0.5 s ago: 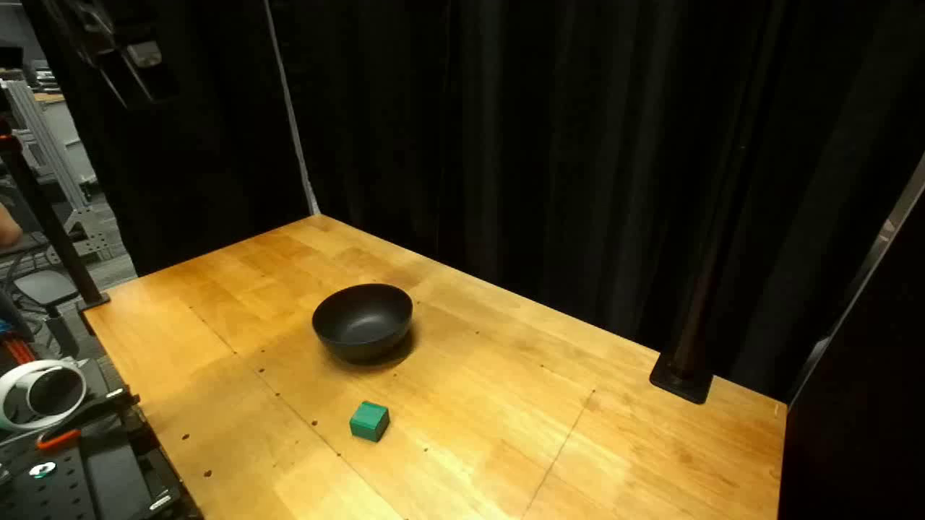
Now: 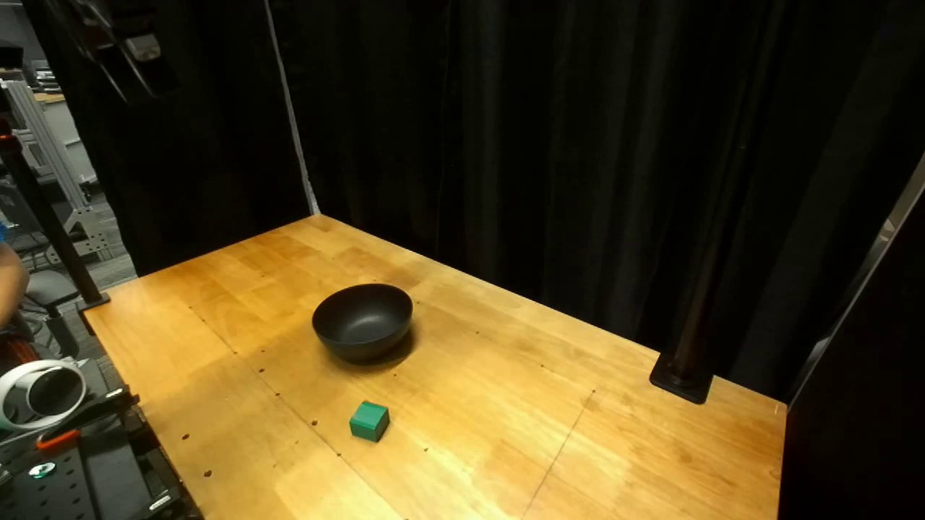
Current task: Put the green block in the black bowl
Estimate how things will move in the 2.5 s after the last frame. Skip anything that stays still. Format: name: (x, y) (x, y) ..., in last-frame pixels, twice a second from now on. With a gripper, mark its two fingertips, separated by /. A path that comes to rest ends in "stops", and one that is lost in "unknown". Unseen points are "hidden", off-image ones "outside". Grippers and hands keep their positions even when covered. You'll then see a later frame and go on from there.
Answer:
gripper: (168, 89)/(144, 101) (290, 246)/(265, 227) (336, 383)/(315, 343) (344, 427)/(331, 380) (375, 445)/(362, 401) (377, 440)/(371, 418)

